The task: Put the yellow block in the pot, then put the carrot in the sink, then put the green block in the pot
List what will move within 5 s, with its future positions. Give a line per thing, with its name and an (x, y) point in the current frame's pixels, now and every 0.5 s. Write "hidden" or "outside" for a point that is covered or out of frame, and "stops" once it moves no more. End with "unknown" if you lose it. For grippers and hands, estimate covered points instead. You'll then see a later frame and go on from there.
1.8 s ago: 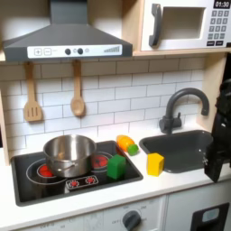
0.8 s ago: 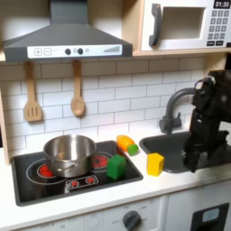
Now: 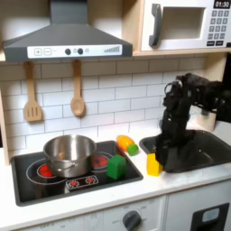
yellow block: (155, 164) (155, 164) (154, 164) (154, 165) (152, 165) (149, 165) (149, 164) (149, 163) (151, 164) (154, 155) (152, 141)
gripper: (171, 155) (166, 155) (161, 159) (157, 160) (154, 162) (149, 165) (147, 166) (147, 162) (148, 162) (152, 154) (147, 135)

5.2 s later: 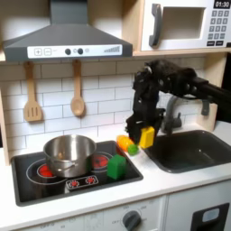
yellow block: (146, 137) (129, 138) (109, 138) (92, 138) (76, 137) (63, 137) (62, 138) (67, 137) (67, 149) (67, 157) (65, 161)
gripper: (141, 133) (123, 134) (102, 134) (83, 135) (69, 132) (57, 133) (60, 132) (64, 131) (63, 147) (63, 154) (64, 146)

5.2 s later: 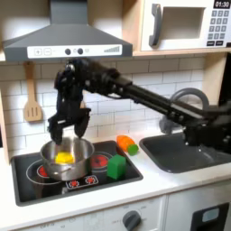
gripper: (68, 132) (91, 121) (115, 129) (129, 128) (129, 128) (129, 128) (129, 128) (129, 128) (129, 128) (127, 125) (120, 117)

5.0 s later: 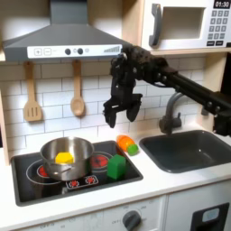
orange toy carrot: (127, 145) (127, 145) (127, 145) (127, 145) (127, 145) (127, 145) (126, 145) (129, 140) (138, 138) (151, 134) (158, 137)
gripper: (120, 117) (126, 121) (125, 126) (126, 130) (128, 133) (127, 140) (124, 145) (128, 141) (139, 137) (151, 134) (159, 139)

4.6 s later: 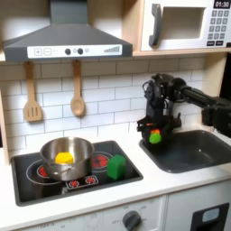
orange toy carrot: (153, 134) (160, 138) (166, 139) (166, 142) (167, 145) (168, 150) (171, 159) (173, 167) stops
gripper: (153, 135) (160, 140) (166, 140) (167, 146) (167, 147) (167, 150) (165, 147) (162, 133) (163, 131) (164, 135) (164, 135)

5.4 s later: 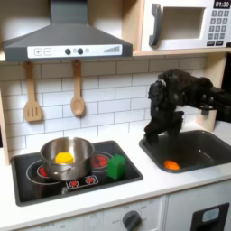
gripper: (161, 137) (155, 141) (151, 144) (143, 146) (131, 148) (124, 148) (123, 153) (121, 158) (118, 161) (118, 162) (116, 163)

